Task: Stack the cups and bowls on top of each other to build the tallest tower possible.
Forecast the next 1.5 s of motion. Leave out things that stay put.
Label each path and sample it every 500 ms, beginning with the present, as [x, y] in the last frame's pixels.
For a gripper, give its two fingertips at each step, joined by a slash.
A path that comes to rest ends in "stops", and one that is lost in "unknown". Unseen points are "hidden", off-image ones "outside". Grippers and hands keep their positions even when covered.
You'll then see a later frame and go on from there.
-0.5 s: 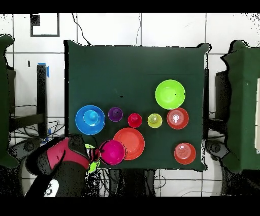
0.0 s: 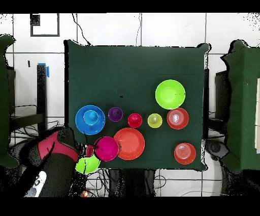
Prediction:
magenta bowl: [107, 149] [103, 142] [99, 140] [95, 136]
gripper: [97, 145]/[97, 145] [93, 138]/[93, 138] [88, 135]/[88, 135] [85, 130]/[85, 130]

